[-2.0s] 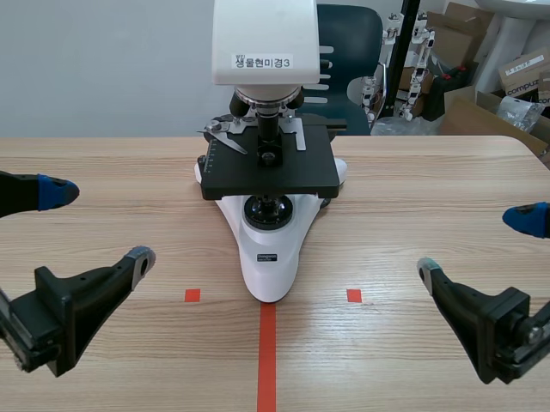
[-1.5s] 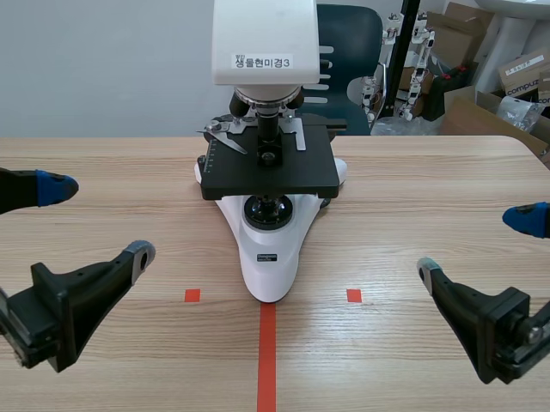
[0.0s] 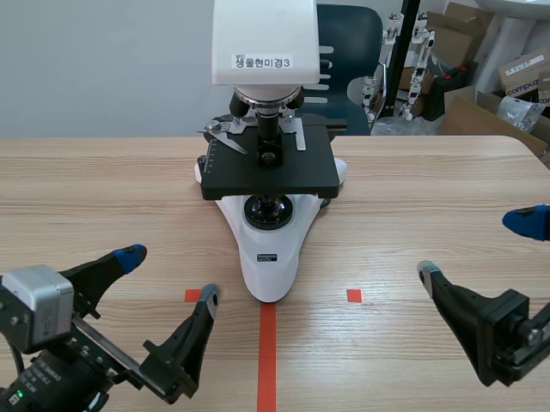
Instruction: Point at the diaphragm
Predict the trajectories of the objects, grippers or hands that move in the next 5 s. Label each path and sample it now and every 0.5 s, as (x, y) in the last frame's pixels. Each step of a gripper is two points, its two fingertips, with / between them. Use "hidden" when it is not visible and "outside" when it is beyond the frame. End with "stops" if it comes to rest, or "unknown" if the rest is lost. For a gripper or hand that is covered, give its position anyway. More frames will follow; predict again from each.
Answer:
robot's left gripper: (143, 255)/(206, 287) (203, 242)/(269, 288) (214, 258)/(239, 274) (216, 252)/(216, 253) (194, 258)/(194, 258) stops

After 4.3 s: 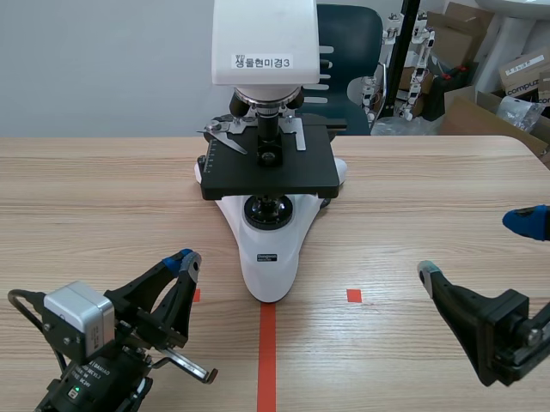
robot's left gripper: (192, 258)/(192, 258) (192, 258)/(192, 258) (192, 258)/(192, 258) (193, 259)/(193, 259) (154, 264)/(219, 303) (105, 177)/(178, 225) (106, 134)/(193, 193) (163, 184)/(243, 253) (184, 192)/(264, 271) (165, 179)/(241, 242) (122, 228)/(189, 277)

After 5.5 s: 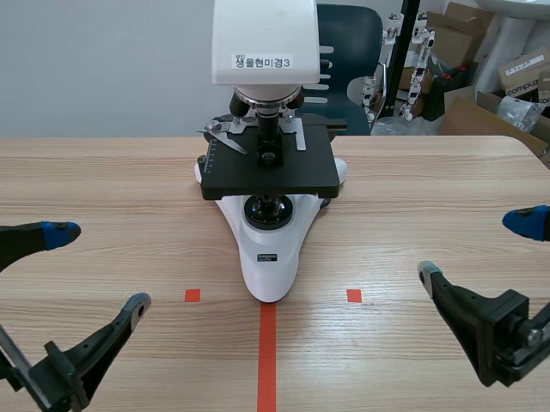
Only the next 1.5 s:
robot's left gripper: (75, 236)/(138, 294) (78, 202)/(144, 269) (79, 210)/(144, 275) (79, 210)/(144, 275)

